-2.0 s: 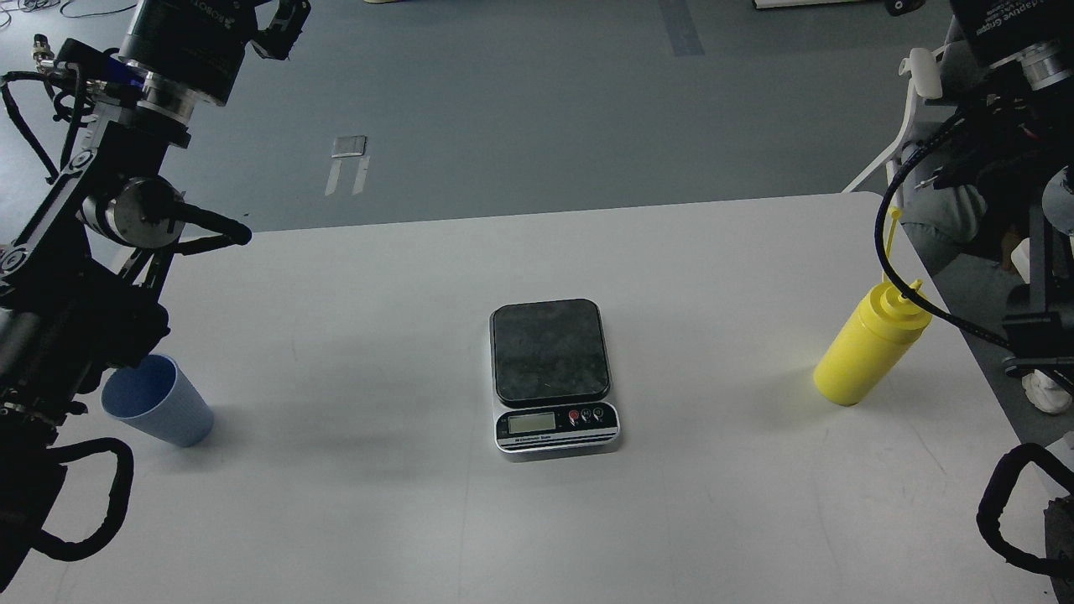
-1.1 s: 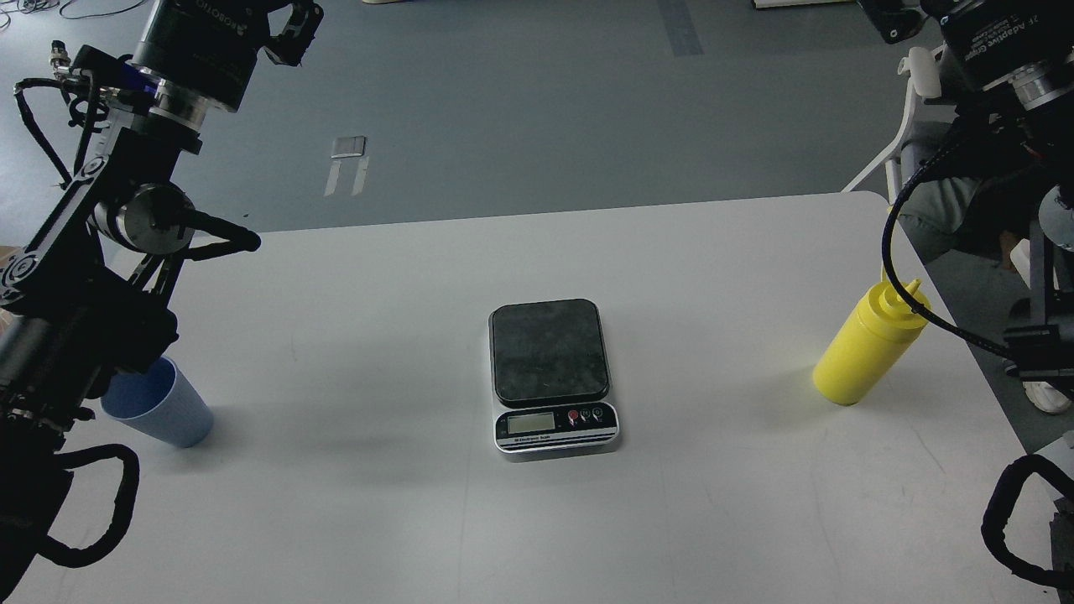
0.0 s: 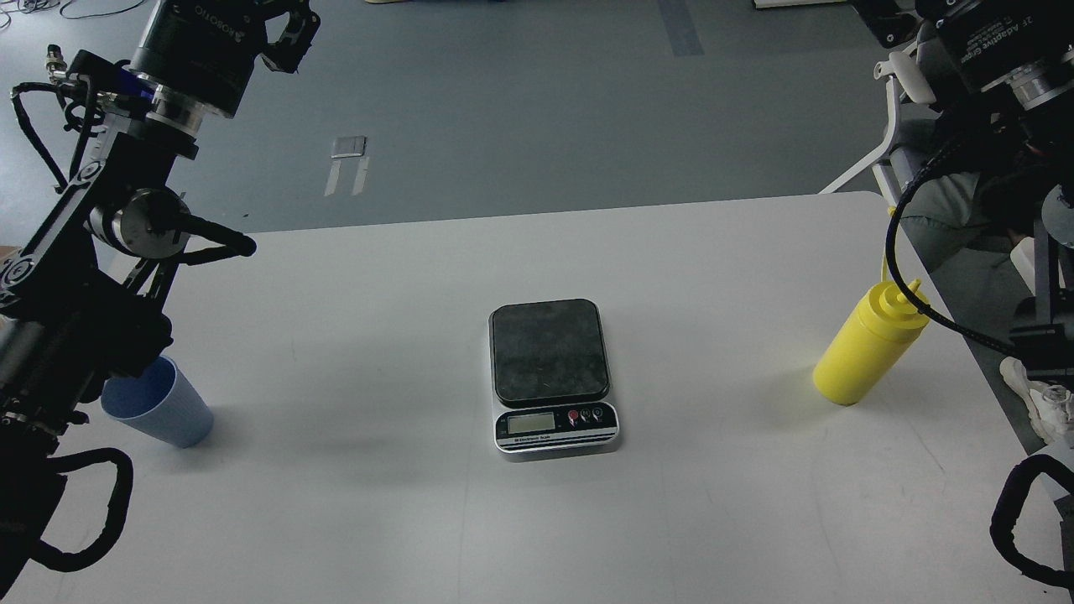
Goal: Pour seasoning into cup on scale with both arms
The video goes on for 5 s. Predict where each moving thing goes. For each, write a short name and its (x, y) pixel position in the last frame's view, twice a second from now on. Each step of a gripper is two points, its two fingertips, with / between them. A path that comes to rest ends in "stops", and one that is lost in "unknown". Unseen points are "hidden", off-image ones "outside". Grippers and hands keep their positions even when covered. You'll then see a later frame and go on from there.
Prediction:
robot's left gripper: outside outside outside outside outside (475, 3)/(447, 38) (294, 88)/(246, 87) (121, 198)/(52, 181) (112, 308)/(43, 287) (145, 339)/(82, 323) (140, 362)/(77, 348)
robot's right gripper: outside outside outside outside outside outside outside outside outside outside/(883, 1) outside/(899, 9)

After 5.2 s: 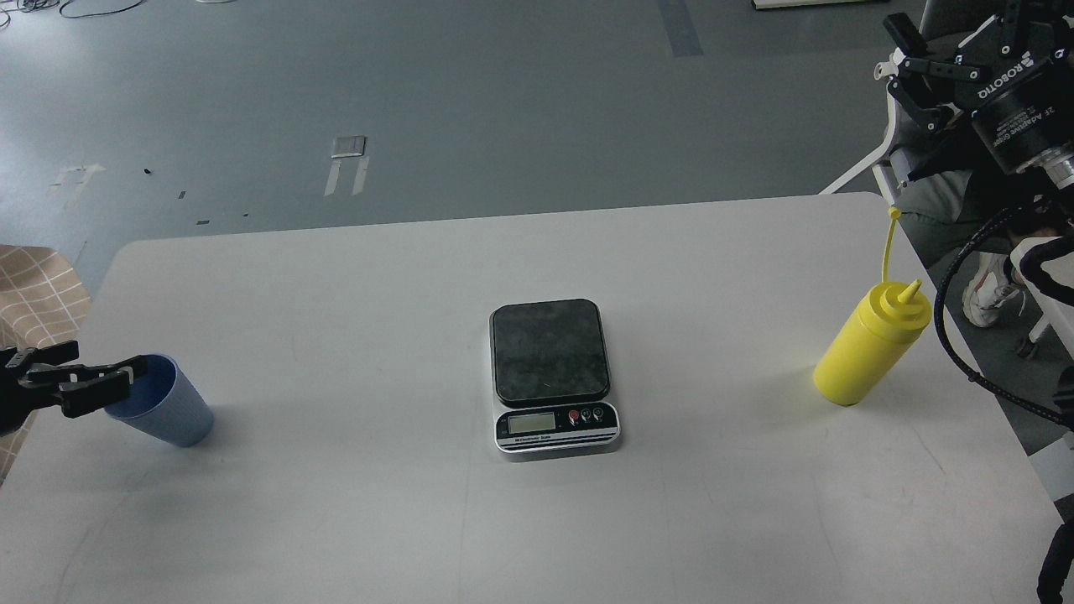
blue ribbed cup: (161, 401) (161, 401) (161, 401) (161, 401) (161, 401) (165, 399) (174, 398) (234, 365) (349, 312) (479, 311) (520, 305)
robot's left gripper: (142, 364)/(79, 350) (141, 359)/(112, 354) (142, 357)/(110, 351) (142, 369)/(109, 362) (145, 379)/(118, 374) (135, 372)/(124, 370) (147, 380)/(144, 379) (147, 303)/(147, 303) (333, 273)/(333, 273) (468, 272)/(468, 272) (503, 265)/(503, 265)
robot's right gripper: outside/(900, 11) outside/(908, 22) outside/(908, 27) outside/(918, 24) outside/(918, 32) outside/(917, 40) outside/(916, 49) outside/(916, 52) outside/(921, 55) outside/(949, 55) outside/(963, 50)

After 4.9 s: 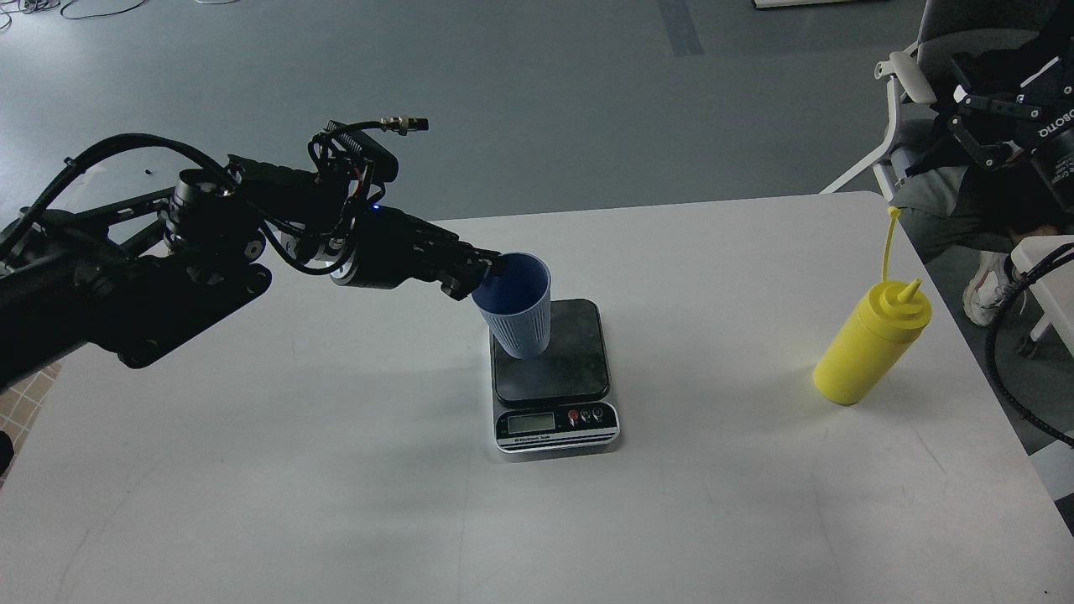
blue ribbed cup: (515, 304) (544, 310) (530, 310) (540, 312) stops
robot's left gripper: (496, 265)/(496, 265) (531, 273)/(531, 273) (516, 275)/(516, 275) (527, 277)/(527, 277) (543, 285)/(509, 258) (564, 219)/(518, 205) outside/(510, 31) outside outside outside outside
robot's right gripper: outside/(962, 50) outside/(965, 50) outside/(972, 47) outside/(971, 47) outside/(971, 48) outside/(972, 49) outside/(977, 45) outside/(979, 38) outside outside/(1002, 47) outside/(959, 172)

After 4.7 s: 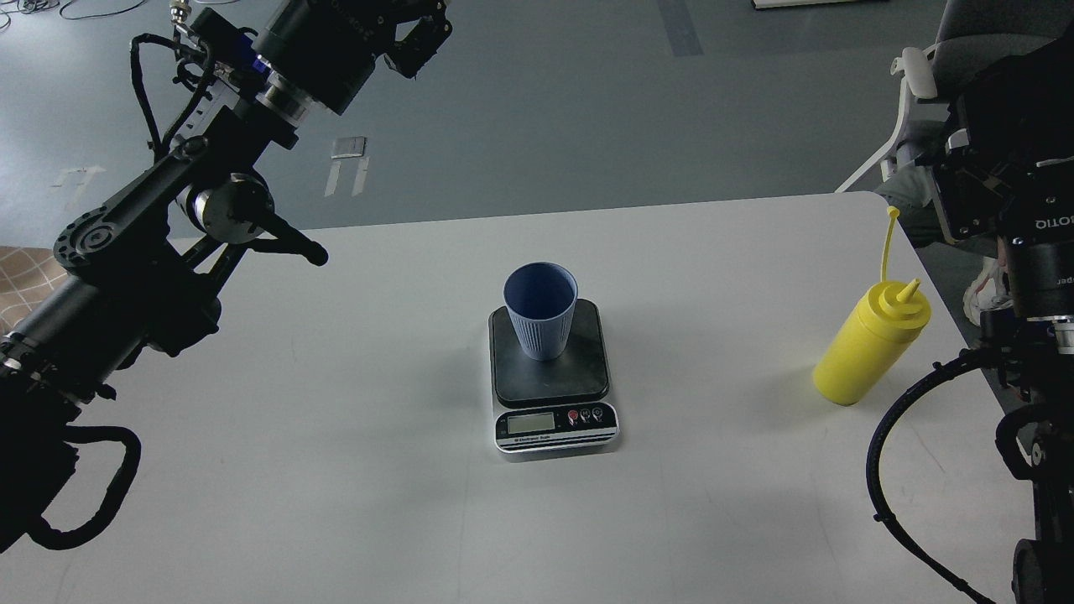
yellow squeeze bottle: (871, 342) (871, 342) (871, 342) (871, 342) (871, 342) (871, 341) (873, 335) (874, 328) (878, 319) (885, 308) (868, 250)
robot's right gripper: outside/(978, 100) (1017, 216)/(899, 249) (990, 264)/(878, 296) (947, 313)/(850, 341) (975, 338)/(879, 356) (982, 351)/(889, 365) (958, 334)/(869, 350) (933, 319)/(850, 335) (911, 295)/(834, 312) (890, 278)/(890, 278) (871, 236)/(871, 236)

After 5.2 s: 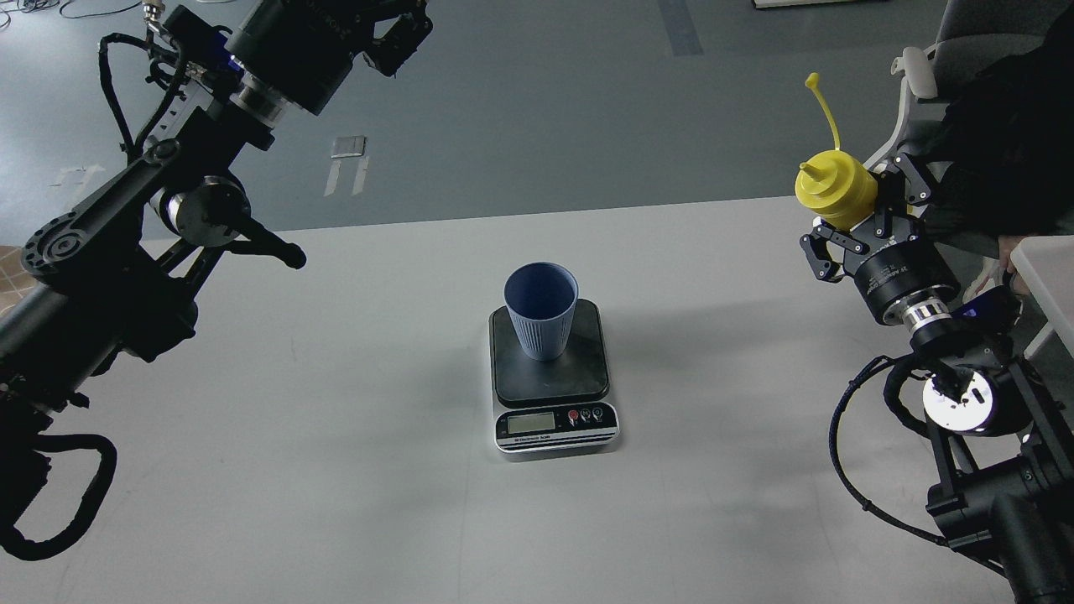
yellow squeeze bottle: (849, 201) (731, 116) (687, 96) (656, 116) (675, 91) (743, 72) (850, 106) (878, 168) (886, 213) (897, 255) (882, 301)
robot's left gripper: outside outside outside outside outside outside outside outside outside outside outside/(385, 3)
robot's right gripper: (834, 165)/(834, 165) (684, 120)/(684, 120) (588, 94)/(588, 94) (596, 122)/(596, 122) (621, 99)/(621, 99) (696, 53)/(696, 53) (858, 55)/(858, 55) (846, 167)/(846, 167) (855, 199)/(852, 200) (902, 233)/(896, 233) (891, 276)/(845, 281)

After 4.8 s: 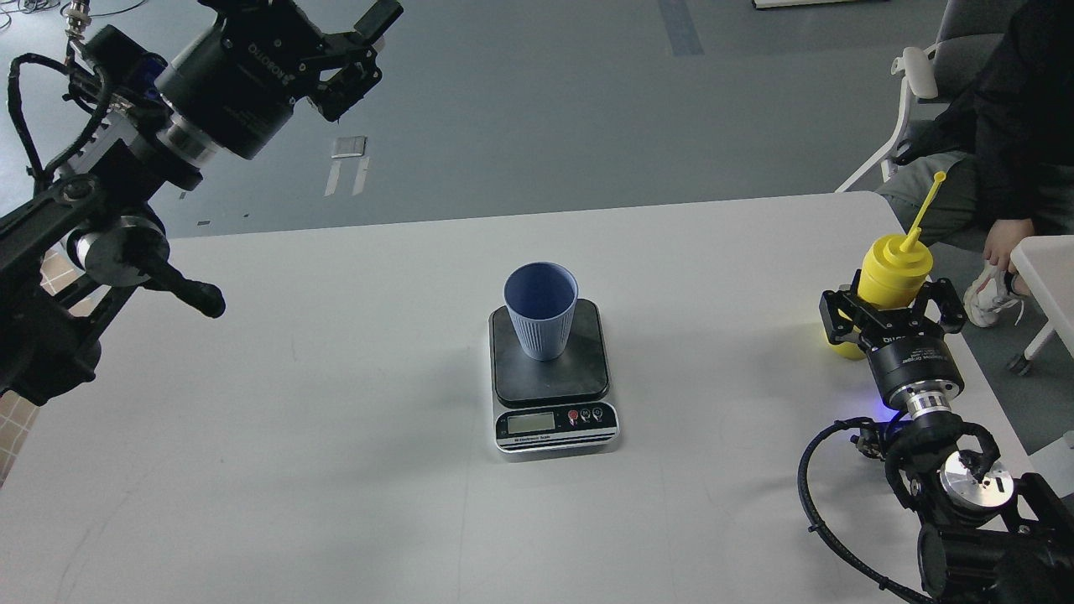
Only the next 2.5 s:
yellow squeeze bottle: (883, 294) (879, 312) (883, 330) stops
robot's left gripper: outside outside/(383, 6) outside/(388, 14) outside/(386, 15) outside outside
robot's right gripper: (877, 263)/(870, 264) (906, 302)/(831, 311) (924, 346)/(844, 356) outside/(989, 365) outside outside

